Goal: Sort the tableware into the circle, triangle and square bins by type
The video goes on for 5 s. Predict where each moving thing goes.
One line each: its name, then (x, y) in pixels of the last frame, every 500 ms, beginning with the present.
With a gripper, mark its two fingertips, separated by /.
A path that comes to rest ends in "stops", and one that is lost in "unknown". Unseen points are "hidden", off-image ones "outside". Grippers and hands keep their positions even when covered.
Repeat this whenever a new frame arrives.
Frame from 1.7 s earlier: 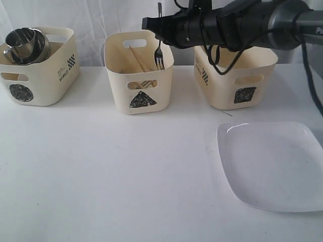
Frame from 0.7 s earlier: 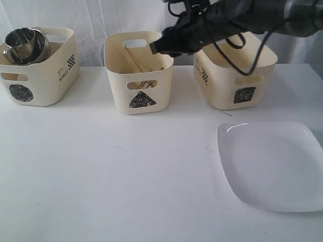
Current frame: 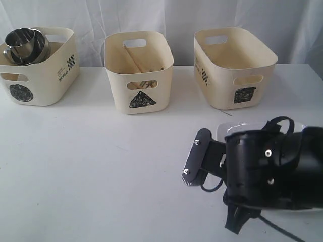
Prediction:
white square plate: (277, 165) (277, 162) (278, 159) (237, 159) (240, 117) (225, 33) (228, 29) (235, 24) (230, 29) (229, 40) (229, 50)
robot's right gripper: (247, 193)/(260, 159) (234, 221)/(244, 186) (248, 203)/(253, 181) (215, 194)/(217, 190) (233, 151)/(236, 148) (223, 67)/(225, 64) (215, 45)/(217, 43) (212, 19)/(214, 17) (205, 15)/(207, 14) (198, 23)/(199, 22) (204, 30)/(206, 29)

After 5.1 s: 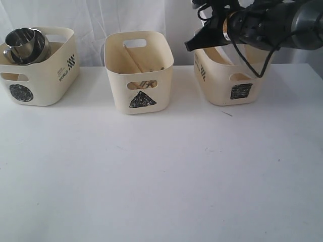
white square plate: (230, 51) (223, 58) stops
robot's right gripper: (206, 30)/(208, 29) (202, 33)/(216, 25) (216, 14)/(232, 6) (298, 66)/(298, 66) outside outside outside outside outside stops

